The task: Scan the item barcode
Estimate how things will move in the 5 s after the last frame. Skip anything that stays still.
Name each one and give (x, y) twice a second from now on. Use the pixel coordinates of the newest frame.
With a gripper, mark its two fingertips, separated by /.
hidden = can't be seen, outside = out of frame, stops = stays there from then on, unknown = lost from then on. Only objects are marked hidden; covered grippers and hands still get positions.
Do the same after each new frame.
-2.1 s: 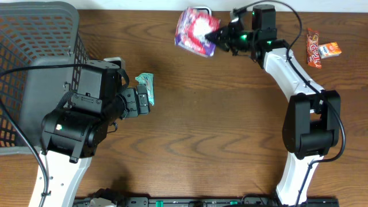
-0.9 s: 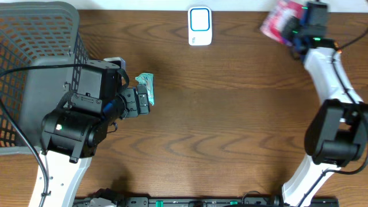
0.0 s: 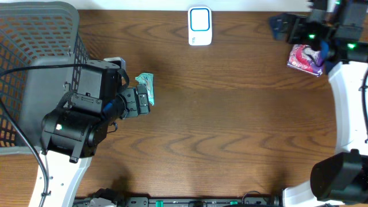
small teal packet: (146, 88) (146, 88) (146, 88) (146, 88) (147, 88) (148, 87) hidden (190, 88) (190, 88) (190, 88) hidden
right gripper: (274, 37)/(270, 20) (216, 62)/(207, 50) (173, 84)/(167, 74) (157, 86)/(151, 77) (146, 92)/(141, 81) (156, 94)/(154, 87) (179, 93)/(177, 88) (189, 86)/(187, 80) (191, 84)/(189, 77) (190, 79)/(188, 72) (190, 60)/(189, 54)

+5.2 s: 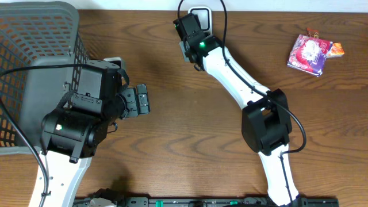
small teal packet: hidden hidden hidden (286, 44) (277, 55) stops
right gripper: (190, 53)/(189, 48) (202, 35)/(204, 31) (217, 28)/(220, 25) (283, 45)/(283, 40) (274, 59)/(273, 50) (282, 75)/(284, 60) (290, 91)/(296, 69) (291, 109)/(298, 83) (272, 131)/(272, 108) (268, 142)/(266, 120) (268, 138)/(277, 120)

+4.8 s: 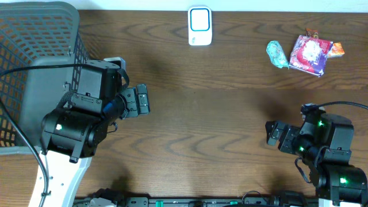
left gripper: (97, 93)/(143, 89) (97, 93)/(143, 89) (97, 93)/(143, 89) (97, 93)/(143, 89) (97, 93)/(143, 89) (97, 93)/(143, 89) (97, 93)/(143, 89) (97, 93)/(143, 89) (97, 93)/(143, 89) (94, 98)/(140, 94) (88, 116)/(133, 116)
right gripper: (269, 144)/(267, 122) (267, 128)/(290, 116) (262, 119)/(299, 111) (256, 120)/(292, 111) (258, 119)/(293, 113) (260, 119)/(295, 114) (267, 117)/(301, 116) stops

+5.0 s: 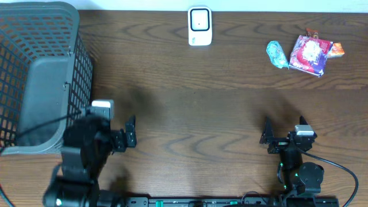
left gripper: (88, 116)/(133, 116) (93, 113)/(134, 115) (98, 110)/(134, 114) (102, 112)/(136, 116) (104, 114)/(137, 119) (103, 115)/(136, 119) (99, 116)/(132, 117) stops

